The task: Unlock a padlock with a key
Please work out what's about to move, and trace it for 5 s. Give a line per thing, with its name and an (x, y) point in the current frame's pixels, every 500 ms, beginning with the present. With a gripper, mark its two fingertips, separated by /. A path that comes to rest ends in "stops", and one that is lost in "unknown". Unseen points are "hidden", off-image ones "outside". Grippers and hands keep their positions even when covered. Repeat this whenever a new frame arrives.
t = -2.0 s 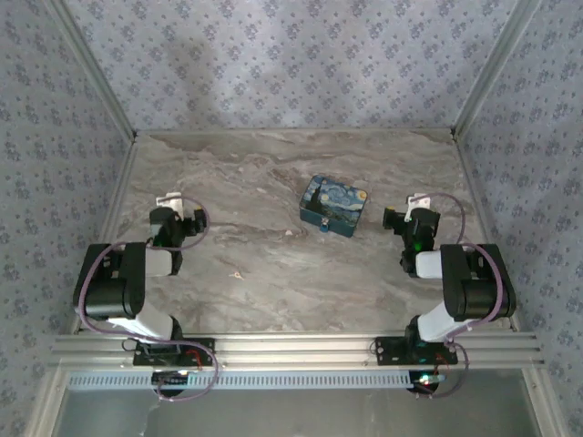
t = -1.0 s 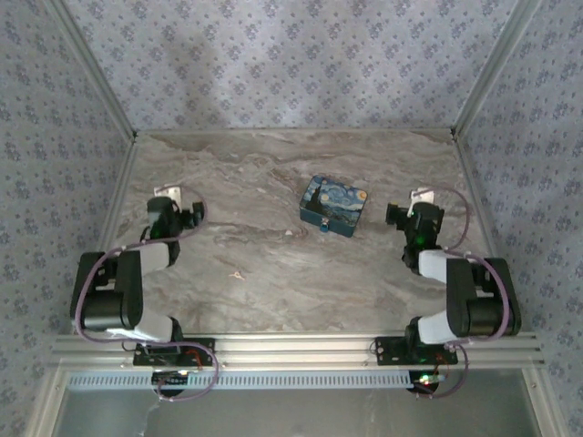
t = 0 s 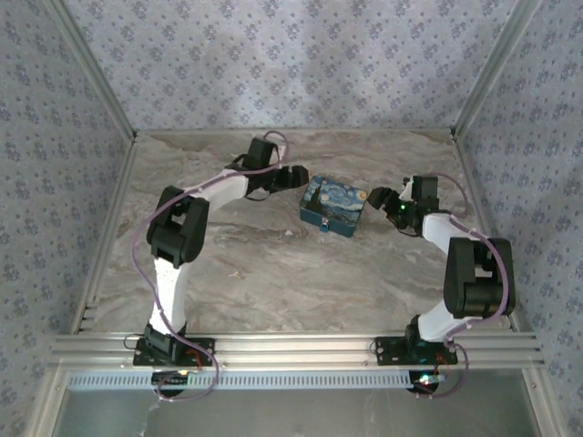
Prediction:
blue Starry Night tin box: (333, 206) (327, 208) (303, 218) (295, 221) stops
small blue padlock: (324, 227) (321, 229) (302, 241) (296, 245) stops
robot's left gripper: (290, 182)/(308, 178) (298, 201)/(311, 197) (270, 223)/(284, 218) (256, 222)/(273, 217) (226, 247)/(242, 240) (229, 275)/(243, 267) (233, 272)/(243, 266) (237, 269)/(243, 266) (240, 266)/(240, 266) (260, 231)/(260, 231) (292, 223)/(292, 223)
robot's right gripper: (369, 197)/(384, 210) (346, 194)/(358, 204) (314, 200)/(327, 207) (315, 207)/(332, 213) (321, 210)/(340, 211) (325, 232)/(345, 229) (328, 234)/(348, 232) (332, 234)/(352, 232) (336, 233)/(356, 232) (325, 230)/(338, 227) (311, 231)/(318, 229)

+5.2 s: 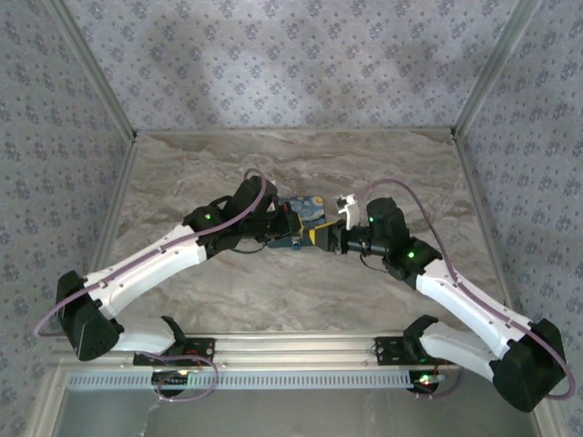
robot's left gripper: (298, 223)/(298, 223) (305, 221)/(305, 221) (309, 223)/(309, 223) (309, 223)/(309, 223) (313, 224)/(313, 224) (315, 224)/(315, 224) (315, 224)/(315, 224) (307, 221)/(318, 215) (303, 223)/(307, 222) (309, 214)/(312, 216) (317, 218)/(320, 220)
robot's right gripper: (309, 233)/(315, 230) (306, 236)/(312, 232) (308, 231)/(315, 226) (322, 227)/(327, 223) (317, 231)/(323, 226) (315, 232)/(318, 229) (316, 231)/(316, 231) (318, 228)/(319, 227) (322, 213)/(322, 212) stops

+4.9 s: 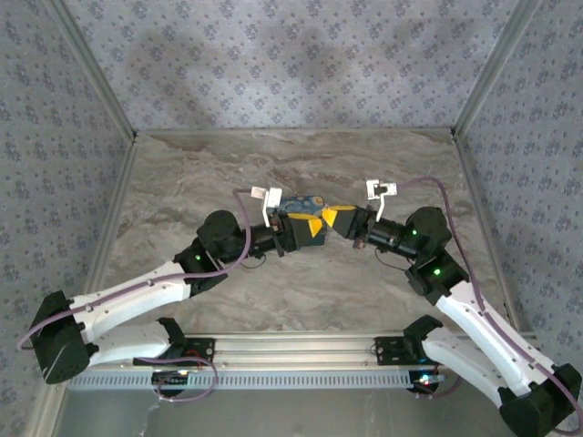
robot's left gripper: (317, 218)/(319, 220) (318, 218)/(319, 219) (318, 217)/(319, 218) (314, 214)/(316, 215) (320, 214)/(320, 214) (320, 213)/(320, 213) (321, 215)/(321, 215) (308, 224)/(308, 224) (288, 255)/(288, 255) (303, 252)/(303, 252) (307, 252)/(307, 252)
robot's right gripper: (324, 211)/(324, 211) (322, 215)/(322, 215) (322, 216)/(322, 216) (322, 217)/(322, 217) (324, 216)/(324, 216) (326, 215)/(326, 215) (331, 218)/(333, 215) (341, 219)/(347, 217) (335, 243)/(341, 242) (313, 256)/(320, 250) (310, 255)/(317, 250)

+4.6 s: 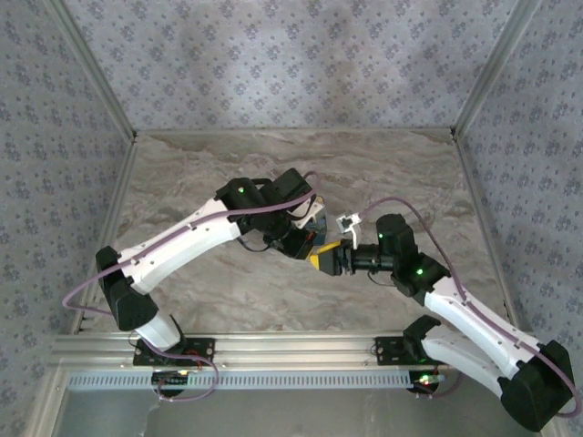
small silver keys on a ring: hidden hidden (314, 258) (312, 256) (314, 251) (317, 245) (320, 241) stops
robot's left gripper: (304, 252)/(304, 252) (307, 251)/(307, 251) (306, 253)/(306, 253) (311, 250)/(311, 250) (310, 250)/(310, 250) (295, 232)/(307, 236) (312, 228)/(321, 230) (319, 228)/(319, 228) stops
robot's right gripper: (310, 259)/(317, 253) (312, 253)/(318, 249) (322, 245)/(327, 241) (316, 252)/(319, 247) (318, 254)/(318, 254) (322, 244)/(322, 244) (323, 236)/(324, 236) (325, 232)/(325, 232) (326, 233)/(329, 227) (323, 238)/(324, 232) (321, 240)/(322, 235)

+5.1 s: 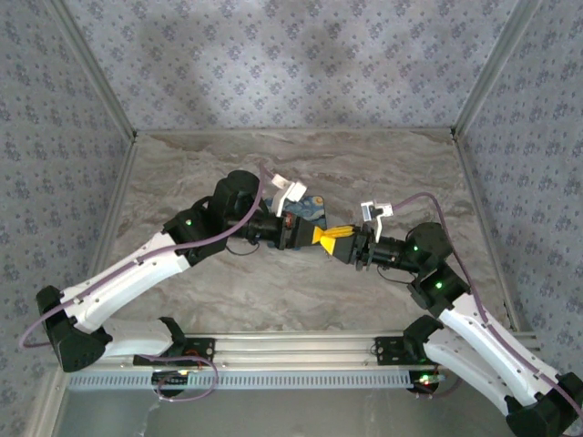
small silver keys on a ring: (325, 249) hidden hidden (319, 234) hidden hidden hidden hidden hidden hidden hidden
robot's left gripper: (320, 233)/(320, 233) (318, 232)/(318, 232) (317, 230)/(317, 230) (315, 228)/(320, 229) (279, 234)/(297, 236) (277, 256)/(300, 255) (271, 241)/(293, 237) (273, 229)/(296, 226) (283, 245)/(309, 249) (289, 240)/(316, 246) (303, 241)/(323, 249)
robot's right gripper: (321, 240)/(321, 237) (321, 239)/(321, 238) (320, 240)/(320, 240) (322, 240)/(322, 240) (333, 212)/(334, 212) (331, 183)/(331, 183) (327, 167)/(327, 167) (322, 176)/(322, 176) (316, 184)/(316, 184) stops

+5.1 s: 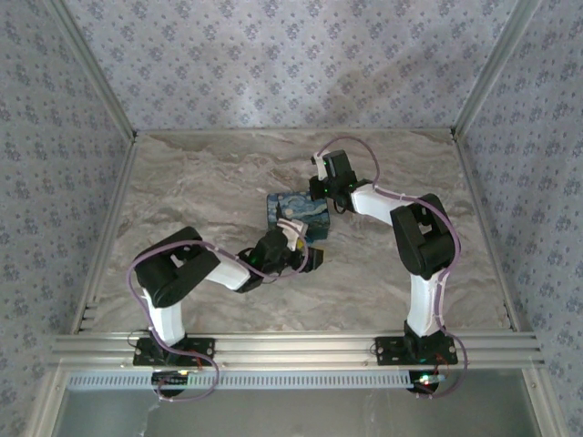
robot's left gripper: (304, 241)/(323, 248) (306, 240)/(321, 244) (306, 240)/(316, 241) (302, 239)/(306, 239) (299, 242)/(303, 241) (299, 241)/(307, 240) (300, 240)/(308, 239) (301, 237)/(310, 237) (305, 235)/(314, 235) (303, 239)/(309, 239) (302, 237)/(308, 237)
robot's right gripper: (312, 182)/(312, 182) (312, 182)/(312, 182) (313, 183)/(314, 183) (313, 184)/(313, 184) (314, 187)/(314, 187) (325, 192)/(325, 192) (338, 206)/(338, 206) (329, 200)/(329, 200) stops

